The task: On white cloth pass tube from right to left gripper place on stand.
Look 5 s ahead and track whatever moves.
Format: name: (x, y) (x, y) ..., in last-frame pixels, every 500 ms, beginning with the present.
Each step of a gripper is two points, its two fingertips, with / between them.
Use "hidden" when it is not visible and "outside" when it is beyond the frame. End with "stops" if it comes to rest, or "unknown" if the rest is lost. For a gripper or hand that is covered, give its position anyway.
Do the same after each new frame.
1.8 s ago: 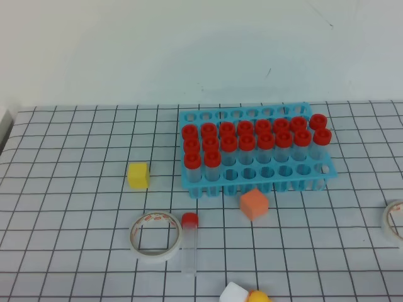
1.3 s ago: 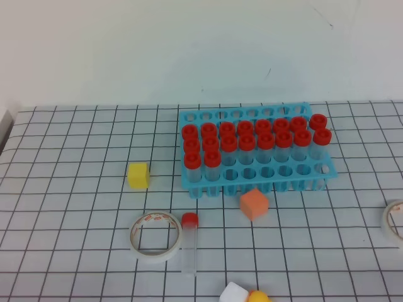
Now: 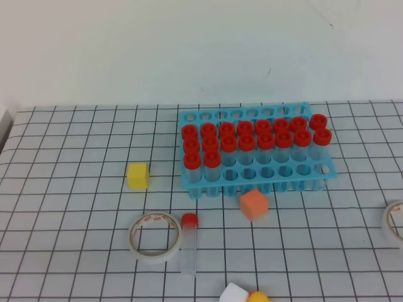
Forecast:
clear tube with red cap: (190, 244) (190, 244) (190, 244) (190, 244) (190, 244) (196, 244) (191, 238) (163, 135) (157, 156) (147, 187) (136, 197)
white tape roll: (156, 237) (156, 237) (156, 237) (156, 237) (156, 237) (156, 237) (134, 247) stops
left gripper: outside outside outside outside outside outside outside (57, 174)/(64, 181) (86, 176)/(112, 191) (108, 170)/(146, 190) (111, 163)/(145, 178)
right gripper: outside outside (292, 242)/(300, 235) (210, 266)/(222, 242) (175, 262)/(201, 244) (188, 267)/(210, 252) (196, 257)/(209, 245) (172, 165)/(190, 148) (159, 187)/(181, 165) (146, 218)/(169, 192) (137, 229)/(158, 201)

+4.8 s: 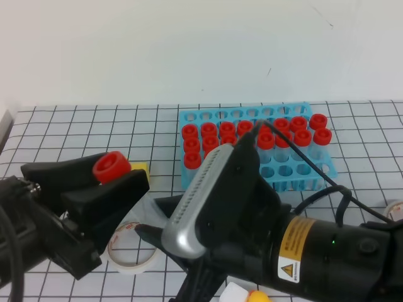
clear tube with red cap: (135, 197) (137, 197) (133, 196) (126, 190) (121, 169) (168, 131) (230, 115) (233, 129) (235, 143) (233, 159) (232, 166)
left gripper: (110, 160)/(146, 179) (113, 167)/(142, 177) (112, 163)/(140, 179) (111, 159)/(139, 181) (106, 139)/(134, 158) (156, 102)/(182, 117) (220, 88)/(244, 101) (223, 108)/(245, 118) (225, 126)/(245, 134) (223, 141)/(243, 147) (221, 149)/(242, 155)
right gripper: (137, 229)/(157, 201) (138, 229)/(159, 201) (259, 268)/(286, 230) outside outside outside outside outside outside outside outside

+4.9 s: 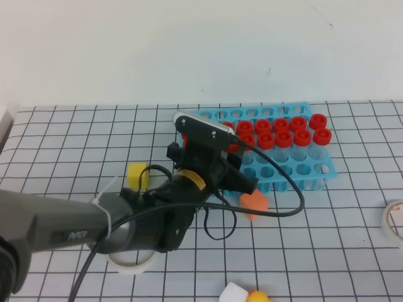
left gripper: (223, 150)/(241, 155) (213, 148)/(248, 155) (179, 79)/(207, 87) outside outside outside outside outside outside outside outside

